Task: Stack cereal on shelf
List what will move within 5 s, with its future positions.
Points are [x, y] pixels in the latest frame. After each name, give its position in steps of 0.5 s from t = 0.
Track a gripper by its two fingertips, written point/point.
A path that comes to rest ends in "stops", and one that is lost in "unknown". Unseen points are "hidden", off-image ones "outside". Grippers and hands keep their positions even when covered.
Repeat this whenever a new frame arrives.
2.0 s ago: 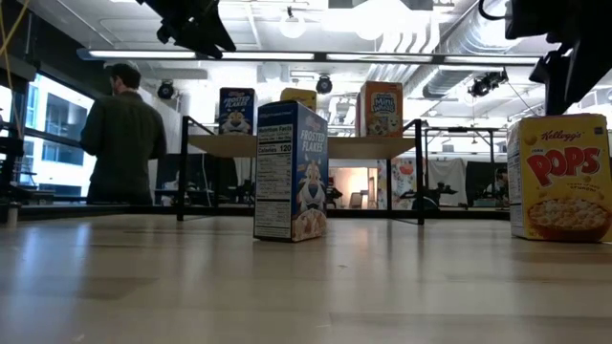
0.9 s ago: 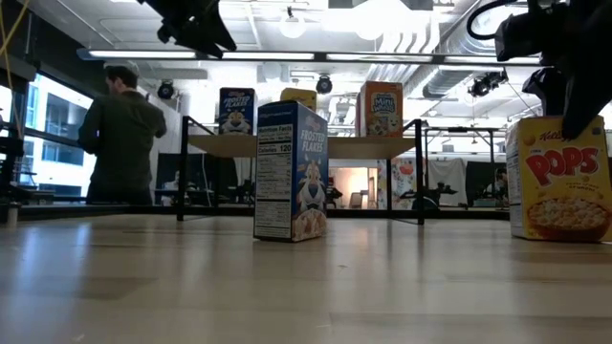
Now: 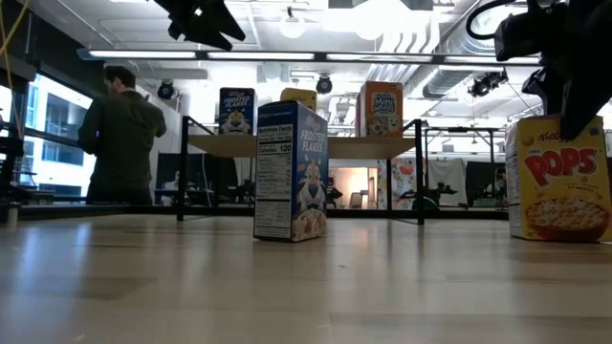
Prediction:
yellow Pops cereal box: [558, 178] [531, 143] [463, 99] [419, 85] [402, 87] [386, 89] [373, 89] [367, 84] stops
robot's left gripper: [234, 48]/[245, 39] [246, 44]/[258, 30] [295, 49]/[305, 34] [335, 52]/[346, 31] [344, 36]/[353, 12] [344, 53]/[354, 32] [353, 74]/[363, 54] [355, 76]/[365, 57] [358, 71]/[364, 57] stops
robot's right gripper: [558, 139]/[546, 143] [537, 105]/[525, 113] [475, 67]/[467, 76] [437, 55]/[431, 65] [415, 49]/[410, 59] [399, 55]/[394, 65] [389, 63]/[385, 72] [386, 56]/[381, 66] stops

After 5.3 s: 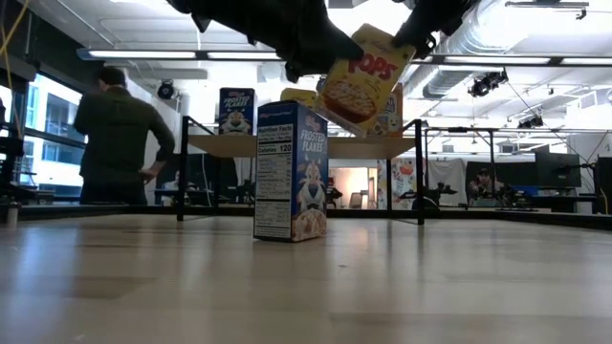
yellow Pops cereal box: [365, 80] [351, 79] [342, 80] [323, 74] [307, 85] [295, 95] [297, 95] [298, 101] stops
robot's left gripper: [358, 66]/[362, 54] [344, 64]/[349, 54] [337, 70]/[343, 62] [313, 65]/[318, 56] [295, 81]/[301, 74] [287, 89]/[292, 82] [288, 90]/[293, 83] [289, 97]/[295, 91] stops
robot's right gripper: [392, 47]/[383, 65] outside/[396, 10] outside outside outside outside outside stops

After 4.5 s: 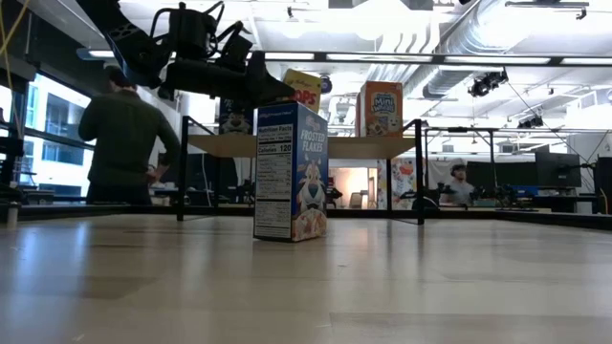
robot's left gripper: [289, 97]/[294, 92] [291, 94]/[297, 89] [293, 104]/[299, 99] [291, 108]/[299, 102] [289, 105]/[300, 98] [281, 104]/[295, 99] [276, 92]/[292, 89] [296, 85]/[309, 80] [296, 88]/[308, 82] [300, 80]/[313, 73] [300, 95]/[313, 89]

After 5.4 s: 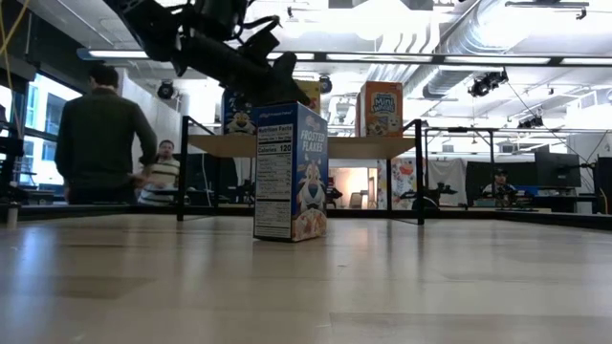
robot's left gripper: [297, 106]/[310, 102] [299, 105]/[312, 100] [298, 77]/[310, 66] [298, 25]/[309, 1] [287, 26]/outside [304, 16]/outside outside [305, 24]/outside [300, 58]/[327, 35] [292, 80]/[322, 59] [294, 88]/[324, 68]
robot's right gripper: outside outside outside outside outside outside/[430, 8] outside/[431, 9] stops

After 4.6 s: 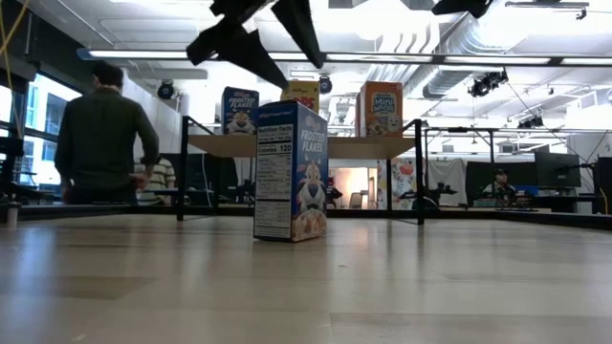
robot's left gripper: [292, 87]/[322, 67] [293, 94]/[324, 74] [295, 105]/[326, 87] [297, 113]/[327, 95] [296, 116]/[326, 99] [297, 115]/[327, 98] [295, 112]/[325, 97] [282, 127]/[322, 109] [296, 138]/[337, 120] [297, 142]/[338, 124] [297, 143]/[338, 124]

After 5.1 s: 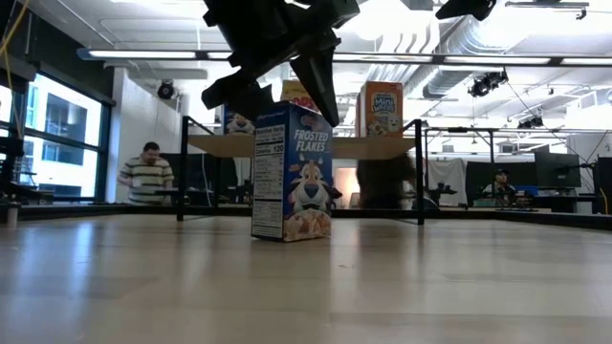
blue Frosted Flakes cereal box: [292, 172] [293, 172] [292, 172] [288, 123] [277, 65] [258, 47] [236, 60] [229, 71] [230, 79] [235, 97] [231, 105]
robot's left gripper: [297, 143]/[337, 125] [301, 141]/[329, 129] [303, 139]/[327, 129] [298, 99]/[314, 84] [283, 41]/[293, 23] [261, 23]/[265, 10] [243, 45]/[246, 40] [234, 57]/[236, 52] [238, 66]/[239, 61] [247, 83]/[247, 80] [245, 91]/[243, 89]

